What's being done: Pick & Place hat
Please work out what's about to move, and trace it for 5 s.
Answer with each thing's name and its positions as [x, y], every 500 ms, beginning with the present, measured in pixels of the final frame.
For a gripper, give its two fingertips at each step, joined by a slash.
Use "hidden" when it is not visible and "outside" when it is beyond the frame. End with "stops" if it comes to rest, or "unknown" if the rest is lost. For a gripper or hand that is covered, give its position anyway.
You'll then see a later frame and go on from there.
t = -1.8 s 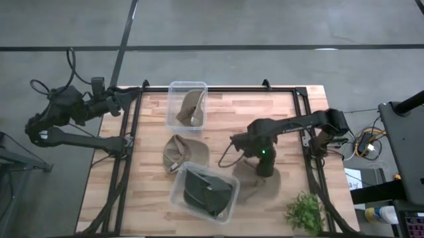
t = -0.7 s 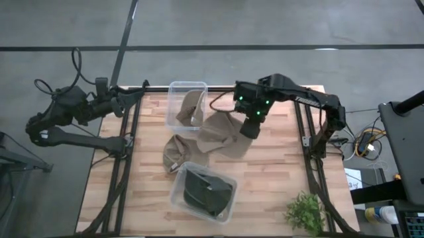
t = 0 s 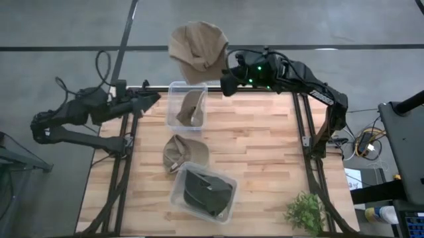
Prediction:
tan baseball cap: [198, 52] [189, 54] [185, 56] [187, 51] [183, 54] [176, 55] [168, 56] [159, 51] [149, 44] [144, 40] [145, 41]
robot's left gripper: [166, 96]/[170, 99] [175, 91]/[180, 94] [164, 80]/[170, 84] [167, 84]/[172, 89] [167, 81]/[172, 86] [167, 80]/[171, 85] [163, 77]/[163, 77] [125, 51]/[125, 51] [142, 54]/[142, 54] [147, 55]/[147, 56] [153, 58]/[153, 58]
robot's right gripper: [223, 72]/[223, 72] [213, 75]/[213, 74] [208, 78]/[208, 78] [210, 72]/[210, 72] [206, 74]/[206, 74] [202, 85]/[202, 85] [199, 79]/[200, 78] [191, 59]/[195, 51] [175, 69]/[178, 59] [174, 69]/[177, 61] [174, 68]/[174, 68]

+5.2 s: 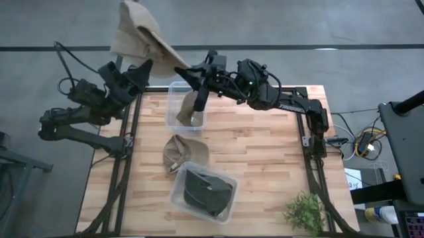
tan baseball cap: [146, 41] [156, 34] [182, 54] [206, 117] [206, 145] [204, 153] [202, 157] [199, 155] [192, 142] [184, 112] [178, 93]
robot's left gripper: [154, 60]/[154, 60] [156, 66]/[155, 69] [155, 81]/[155, 86] [153, 85]/[153, 89] [182, 114]/[182, 118] [188, 129]/[187, 134] [192, 135]/[191, 139] [193, 136]/[193, 137] [183, 121]/[183, 122] [170, 93]/[170, 93] [159, 82]/[160, 82]
robot's right gripper: [176, 68]/[176, 67] [185, 55]/[185, 54] [206, 66]/[206, 65] [229, 113]/[230, 113] [228, 135]/[228, 135] [225, 143]/[225, 143] [224, 144]/[224, 144] [224, 144]/[224, 144] [217, 135]/[218, 135] [200, 100]/[200, 99] [193, 83]/[194, 82]

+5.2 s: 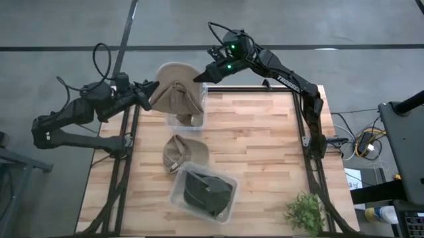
tan baseball cap: [177, 90] [184, 83] [182, 96] [182, 106] [184, 106] stops
robot's left gripper: [159, 81]/[159, 82] [140, 71]/[144, 74] [130, 69]/[134, 72] [134, 70]/[138, 73] [137, 71]/[141, 74] [139, 72]/[143, 75] [139, 72]/[143, 75] [145, 75]/[149, 78] [146, 75]/[150, 78] [149, 77]/[153, 80] [150, 78]/[154, 81]
robot's right gripper: [194, 81]/[194, 81] [199, 72]/[199, 72] [196, 83]/[196, 83] [195, 95]/[195, 95] [195, 92]/[198, 93] [195, 88]/[200, 90] [210, 108]/[214, 106] [210, 138]/[213, 133] [188, 151]/[189, 144] [194, 151]/[196, 144] [213, 148]/[216, 143]

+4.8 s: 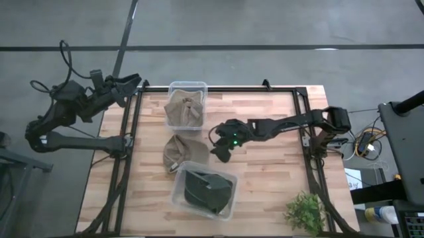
tan baseball cap with white tag: [185, 154] [185, 154] [185, 154] [190, 152] [194, 150] [198, 146] [201, 142] [202, 156] [201, 177] [197, 178] [194, 172]
robot's left gripper: [150, 78]/[154, 81] [152, 78]/[156, 81] [153, 79]/[157, 82] [153, 79]/[157, 82] [154, 79]/[158, 82] [154, 80]/[158, 83] [157, 83]/[160, 87] [174, 109]/[174, 112] [189, 131]/[189, 132] [193, 144]/[194, 143] [189, 148]/[191, 147]
robot's right gripper: [210, 151]/[213, 145] [214, 145]/[217, 141] [204, 149]/[207, 144] [204, 149]/[205, 148] [208, 145]/[209, 145] [220, 143]/[220, 143] [223, 134]/[223, 134] [225, 136]/[225, 136] [223, 156]/[223, 156] [214, 156]/[214, 156] [214, 150]/[214, 150]

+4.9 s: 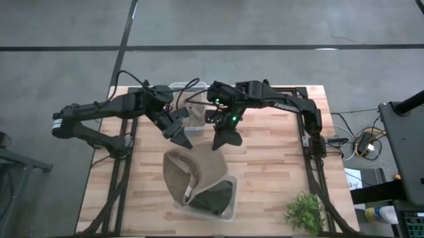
tan baseball cap with white tag: [194, 173] [195, 172] [197, 158] [209, 132] [209, 89] [205, 82] [204, 79] [201, 70] [199, 59] [196, 48] [194, 37]
robot's left gripper: [190, 147]/[191, 147] [191, 147]/[191, 147] [192, 137]/[192, 137] [197, 117]/[197, 117] [192, 80]/[192, 81] [187, 73]/[187, 73] [185, 73]/[185, 73] [183, 72]/[185, 73] [164, 62]/[169, 66] [142, 56]/[145, 60] [137, 55]/[140, 59]
robot's right gripper: [213, 150]/[213, 150] [213, 148]/[213, 148] [216, 142]/[216, 139] [227, 102]/[230, 97] [235, 81]/[241, 78] [226, 72]/[232, 69] [219, 72]/[223, 70] [221, 71]/[221, 71] [220, 71]/[220, 71] [216, 46]/[216, 46] [217, 29]/[217, 29]

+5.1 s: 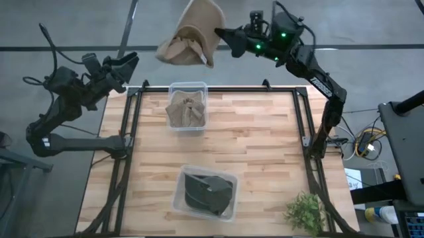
tan baseball cap with white tag: [193, 34] [184, 51] [184, 70] [185, 87] [187, 98] [189, 102] [192, 107] stops
robot's left gripper: [136, 54]/[139, 58] [133, 52]/[135, 56] [132, 52]/[133, 56] [132, 52]/[133, 56] [131, 52]/[133, 56] [131, 52]/[133, 56] [131, 52]/[133, 56] [131, 52]/[133, 56] [131, 52]/[133, 56] [131, 52]/[133, 56] [147, 60]/[150, 64]
robot's right gripper: [215, 30]/[215, 30] [203, 44]/[203, 44] [200, 61]/[200, 61] [197, 76]/[197, 76] [197, 87]/[197, 87] [197, 96]/[197, 96] [200, 99]/[200, 99] [200, 98]/[201, 98] [195, 94]/[200, 94] [193, 87]/[200, 86] [196, 82]/[198, 79]

